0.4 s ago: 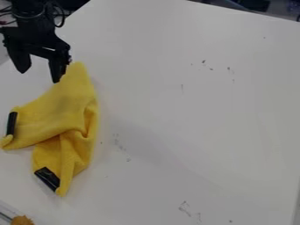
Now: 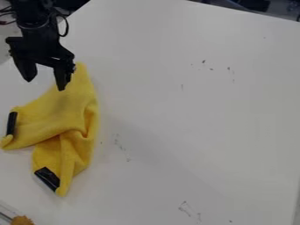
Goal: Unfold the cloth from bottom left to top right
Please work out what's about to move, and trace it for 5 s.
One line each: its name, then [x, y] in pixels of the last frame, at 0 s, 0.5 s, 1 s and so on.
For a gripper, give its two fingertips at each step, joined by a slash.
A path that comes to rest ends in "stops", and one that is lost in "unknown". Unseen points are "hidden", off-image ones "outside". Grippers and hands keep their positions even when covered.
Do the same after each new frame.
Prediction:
yellow cloth with black tape: [63, 127] [63, 127] [63, 127] [63, 127] [63, 127] [63, 127] [63, 127] [62, 126] [65, 125] [76, 126] [86, 122]
black robot gripper: [29, 81]/[61, 90] [20, 96]/[45, 104] [11, 111]/[29, 119] [2, 126]/[13, 133] [0, 130]/[10, 136] [0, 131]/[11, 135] [0, 132]/[7, 134] [4, 118]/[10, 119] [35, 93]/[41, 94] [87, 89]/[93, 90] [139, 93]/[145, 93]

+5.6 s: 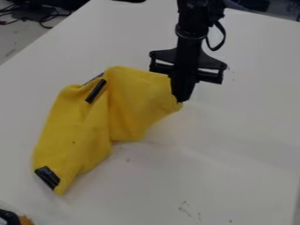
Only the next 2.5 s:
yellow cloth with black tape: [97, 119] [105, 119] [112, 119] stops
black robot gripper: [179, 101]/[184, 101] [190, 92]/[196, 92] [194, 92]/[203, 93] [181, 89]/[209, 94] [176, 66]/[211, 70] [173, 42]/[210, 48]

